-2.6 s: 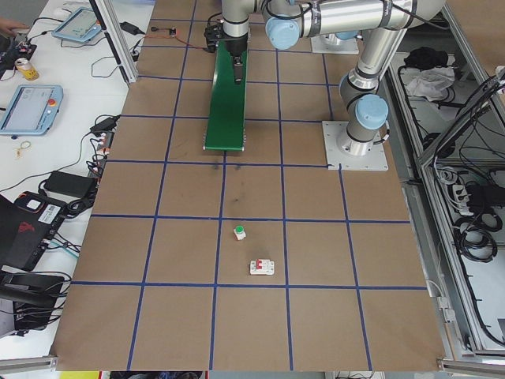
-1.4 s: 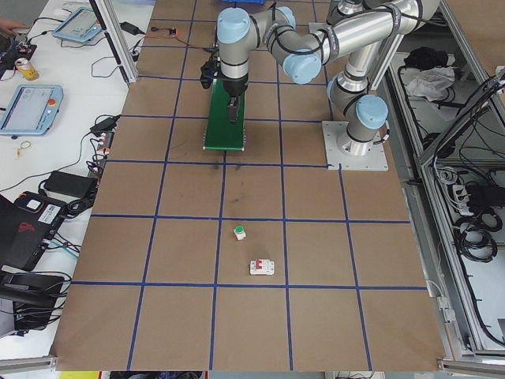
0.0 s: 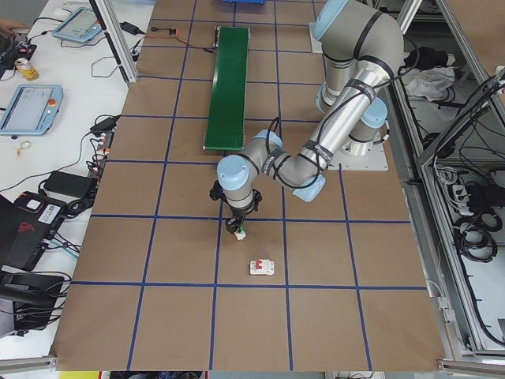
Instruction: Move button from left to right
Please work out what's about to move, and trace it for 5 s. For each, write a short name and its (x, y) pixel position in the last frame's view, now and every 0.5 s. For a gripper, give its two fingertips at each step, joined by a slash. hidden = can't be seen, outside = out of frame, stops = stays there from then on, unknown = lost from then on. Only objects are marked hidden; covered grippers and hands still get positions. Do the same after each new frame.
green push button with white base: (239, 232) (239, 232) (239, 232) (239, 231) (240, 230) (234, 210) (224, 173) (215, 138) (218, 134) (220, 131) (222, 129)
right gripper: (231, 233)/(239, 228) (229, 239)/(242, 232) (229, 241)/(243, 234) (230, 239)/(244, 233) (231, 237)/(245, 232) (227, 217)/(239, 212) (220, 180)/(227, 174) (214, 145)/(216, 139) (217, 141)/(219, 135) (220, 138)/(222, 131) (224, 136)/(224, 129)

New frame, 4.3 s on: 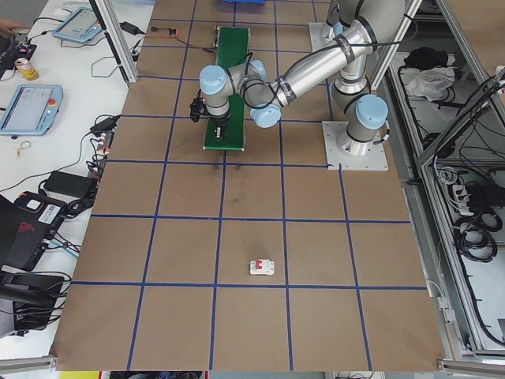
green push button with white base: (220, 131) (221, 129) (222, 128) (224, 120) (225, 111) (226, 102) (227, 93) (227, 84) (228, 76) (229, 68) (230, 61)
right gripper: (219, 138)/(221, 132) (223, 137)/(223, 130) (226, 135)/(226, 128) (245, 120)/(245, 113) (252, 108)/(251, 102) (252, 100)/(252, 94) (252, 97)/(252, 91) (253, 95)/(252, 89) (253, 94)/(253, 88) stops

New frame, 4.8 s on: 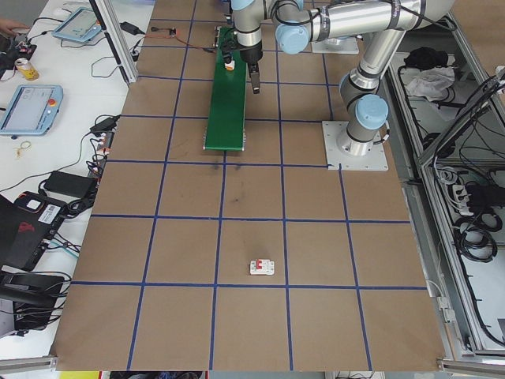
green push button with white base: (230, 63) (230, 56) (231, 49) (231, 43) (232, 38) hidden hidden hidden hidden hidden hidden

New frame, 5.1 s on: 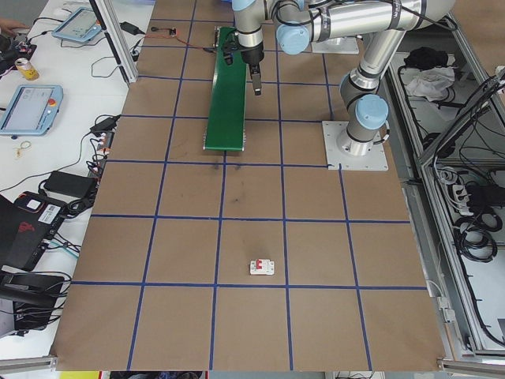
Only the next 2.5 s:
right gripper: (258, 95)/(257, 89) (258, 95)/(257, 89) (258, 95)/(257, 89) (257, 94)/(256, 89) (253, 92)/(252, 87) (249, 90)/(249, 85)

